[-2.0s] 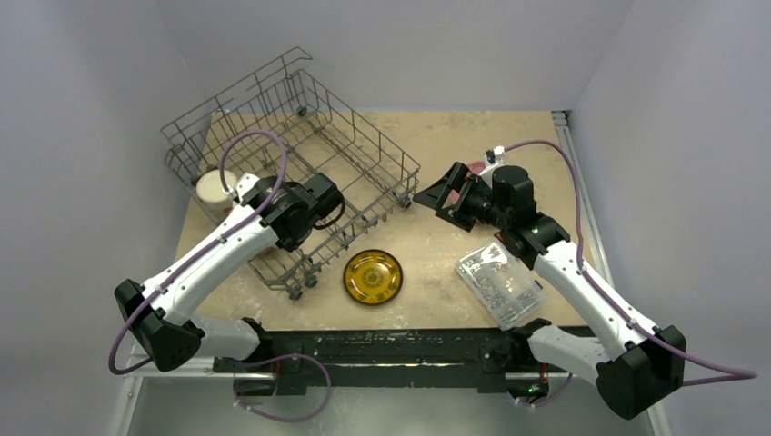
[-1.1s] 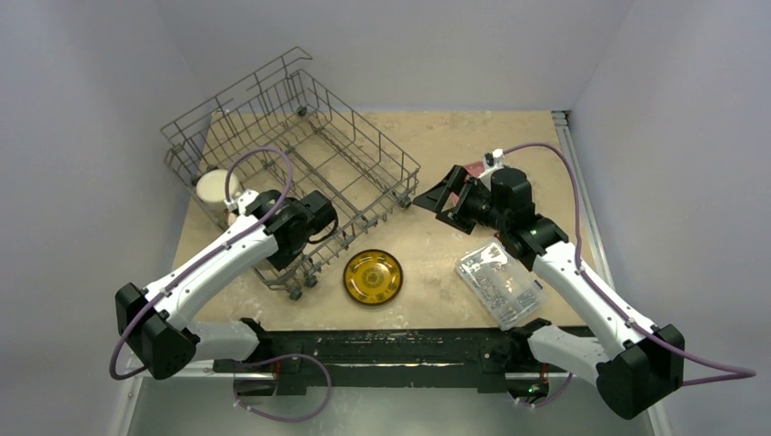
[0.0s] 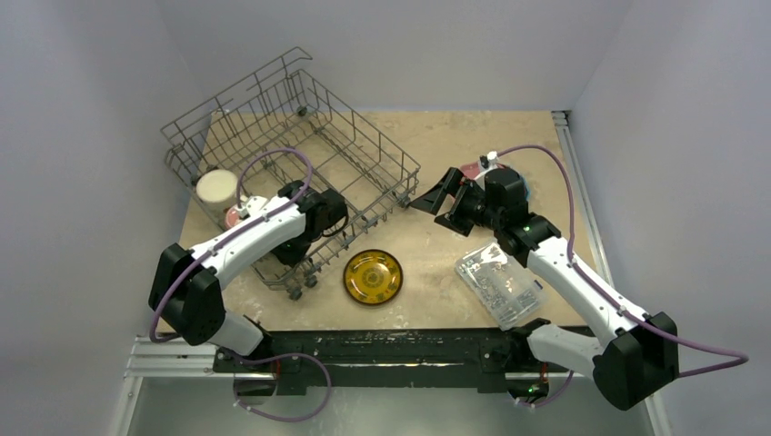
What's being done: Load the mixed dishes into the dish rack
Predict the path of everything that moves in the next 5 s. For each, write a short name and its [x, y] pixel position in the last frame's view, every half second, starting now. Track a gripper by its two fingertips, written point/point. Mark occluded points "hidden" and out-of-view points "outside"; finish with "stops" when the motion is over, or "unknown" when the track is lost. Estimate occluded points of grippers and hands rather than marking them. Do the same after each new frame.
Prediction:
yellow patterned plate: [372, 277] [372, 277] [372, 277] [372, 277] [372, 277] [372, 277] [372, 277] [380, 278] [391, 278] [401, 263] [402, 260]
robot's left gripper: [281, 262]/[284, 259] [268, 272]/[286, 250] [263, 261]/[294, 242] [287, 190]/[327, 197] [309, 173]/[346, 190] [314, 168]/[351, 185] [307, 166]/[345, 184] [317, 168]/[353, 189] [354, 185]/[380, 216] [399, 235]/[405, 277] [410, 262]/[406, 300]
robot's right gripper: [413, 203]/[434, 218] [413, 203]/[434, 218] [415, 209]/[439, 218] [404, 237]/[432, 236] [401, 261]/[427, 263] [392, 271]/[406, 272] [394, 271]/[401, 271] [398, 273]/[398, 273] [419, 270]/[419, 270] [434, 250]/[434, 250] [429, 256]/[429, 256]

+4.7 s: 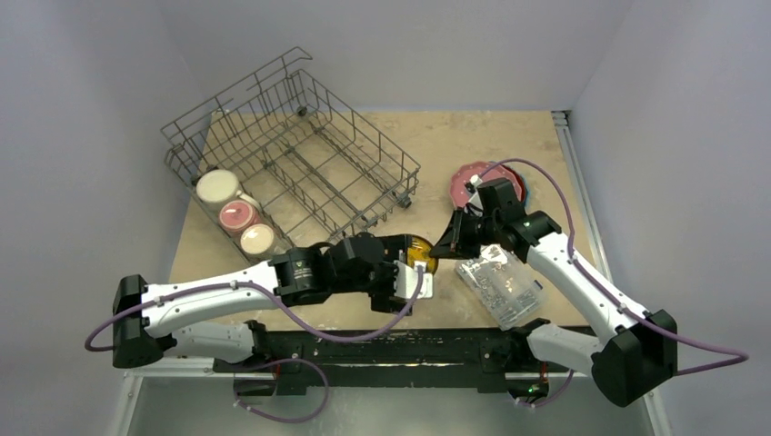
yellow patterned plate: [405, 258] [402, 261] [402, 259] [401, 250] [381, 178] [364, 156] [360, 169] [362, 176] [365, 183] [367, 190] [365, 192]
robot's left gripper: [406, 250]/[407, 292] [409, 264]/[405, 296] [405, 256]/[403, 273] [404, 258]/[404, 260] [379, 189]/[380, 191] [371, 157]/[372, 159] [368, 170]/[369, 170] [369, 179]/[370, 180] [371, 183]/[371, 184] [374, 194]/[375, 195] [371, 193]/[372, 194]
robot's right gripper: [431, 254]/[431, 254] [429, 258]/[429, 258] [428, 258]/[428, 258] [422, 253]/[429, 256] [465, 174]/[499, 180] [461, 199]/[495, 205] [447, 197]/[479, 203] [446, 199]/[477, 206] [446, 203]/[477, 209] [447, 208]/[477, 215] [446, 210]/[476, 217]

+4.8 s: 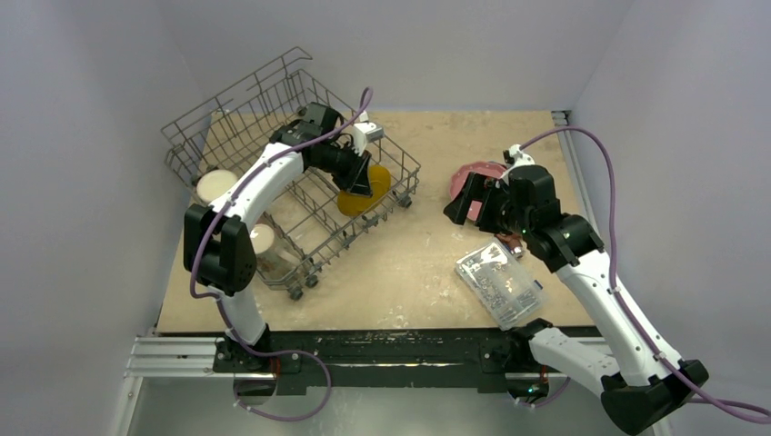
yellow patterned plate: [364, 190] [367, 195] [372, 195] [378, 193] [379, 193] [379, 193] [376, 191] [375, 190] [371, 193] stops
robot's left gripper: [371, 193]/[372, 194] [372, 195]/[373, 196] [370, 190]/[378, 197] [372, 183]/[380, 192] [378, 200]/[383, 205] [379, 202]/[381, 204] [373, 201]/[375, 202] [371, 197]/[372, 199] [368, 197]/[368, 197] stops
robot's right gripper: [446, 209]/[476, 216] [445, 210]/[476, 217] [444, 210]/[474, 217] [440, 211]/[470, 217] [440, 211]/[469, 217] [441, 212]/[470, 218] [440, 212]/[469, 219] [409, 204]/[433, 218] [398, 184]/[417, 202] [402, 182]/[421, 200] [393, 176]/[409, 192]

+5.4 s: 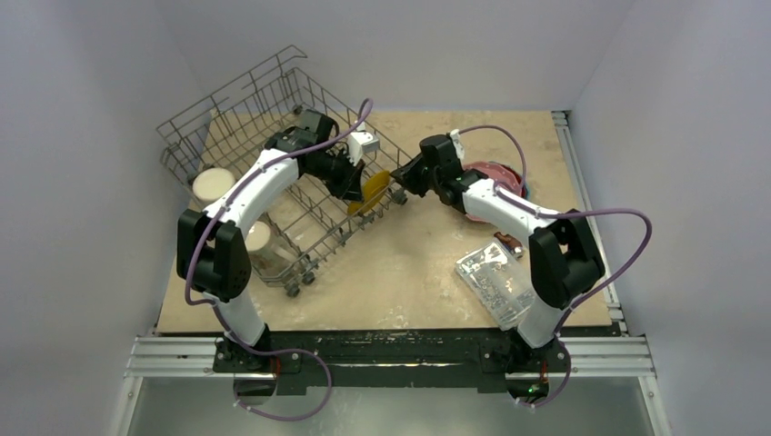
robot's left gripper: [362, 200]/[362, 200] [362, 200]/[362, 200] [368, 197]/[369, 198] [356, 190]/[368, 203] [349, 168]/[371, 191] [338, 158]/[365, 183] [332, 153]/[361, 177] [336, 156]/[364, 179] stops
robot's right gripper: [397, 175]/[398, 176] [400, 166]/[402, 167] [399, 164]/[401, 166] [398, 163]/[403, 167] [408, 160]/[432, 168] [485, 188]/[509, 204] [495, 208]/[512, 226] [487, 205]/[497, 220] [490, 208]/[496, 221] [493, 215]/[494, 219] [496, 211]/[497, 215]

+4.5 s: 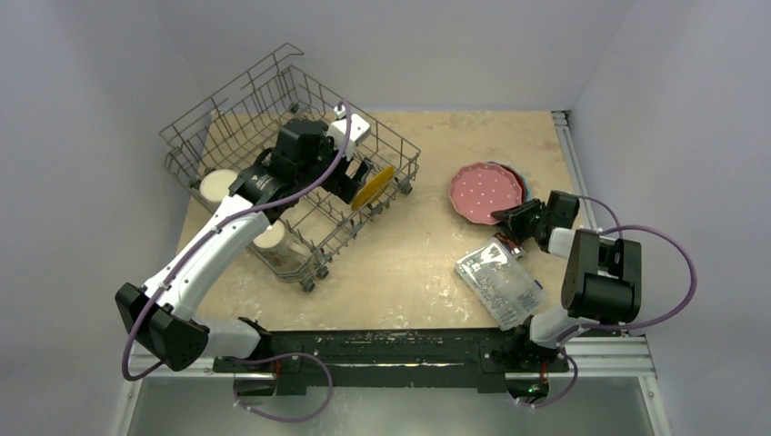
pink polka-dot plate: [485, 194] [484, 193] [488, 186] [486, 177] [466, 195] [458, 204] [457, 204] [458, 201] [446, 202] [378, 160] [339, 143]
robot's left gripper: [336, 159]/[364, 182] [336, 159]/[364, 182] [336, 159]/[364, 182] [344, 162]/[371, 190] [415, 217]/[422, 259] [435, 221]/[436, 253] [453, 218]/[451, 232] [455, 212]/[454, 216] [442, 210]/[443, 217] [377, 163]/[381, 169] [330, 141]/[334, 144]
robot's right gripper: [493, 215]/[494, 219] [496, 211]/[497, 215] [500, 204]/[500, 208] [500, 197]/[501, 200] [486, 213]/[487, 217] [480, 224]/[481, 228] [478, 227]/[479, 231] [477, 225]/[478, 229] [489, 185]/[506, 200] [506, 165]/[534, 177] [499, 172]/[525, 185]

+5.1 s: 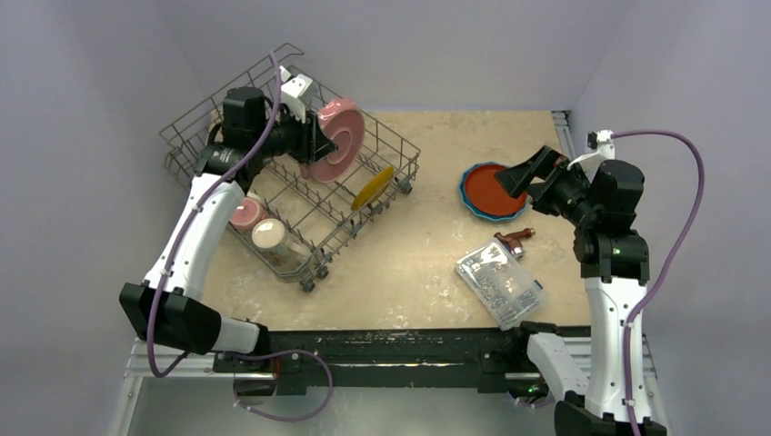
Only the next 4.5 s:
robot's left gripper: [332, 142]/[336, 145] [336, 143]/[340, 146] [337, 148]/[341, 150] [338, 148]/[342, 149] [338, 149]/[342, 150] [341, 150]/[345, 152] [342, 151]/[346, 152] [341, 149]/[344, 150] [346, 134]/[350, 135] [348, 138]/[352, 139]

